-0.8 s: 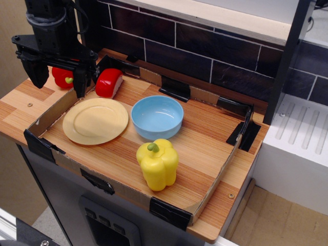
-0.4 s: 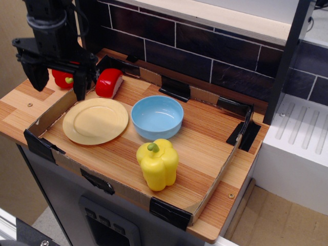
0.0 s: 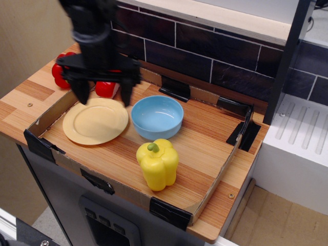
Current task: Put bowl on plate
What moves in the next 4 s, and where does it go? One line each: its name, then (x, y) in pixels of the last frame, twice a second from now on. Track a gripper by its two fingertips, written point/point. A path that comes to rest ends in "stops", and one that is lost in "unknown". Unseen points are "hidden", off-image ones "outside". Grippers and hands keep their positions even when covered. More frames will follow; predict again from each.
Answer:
light blue bowl: (157, 117) (157, 117) (157, 117) (142, 110) (117, 98) (94, 90) (80, 100) (86, 110) (87, 113)
black robot gripper: (84, 104)/(126, 106) (101, 111)/(139, 113) (118, 119)/(151, 120) (110, 115)/(136, 116) (86, 104)/(102, 104) (64, 97)/(72, 96) (52, 106)/(59, 106) (57, 115)/(65, 115) (47, 108)/(69, 110)

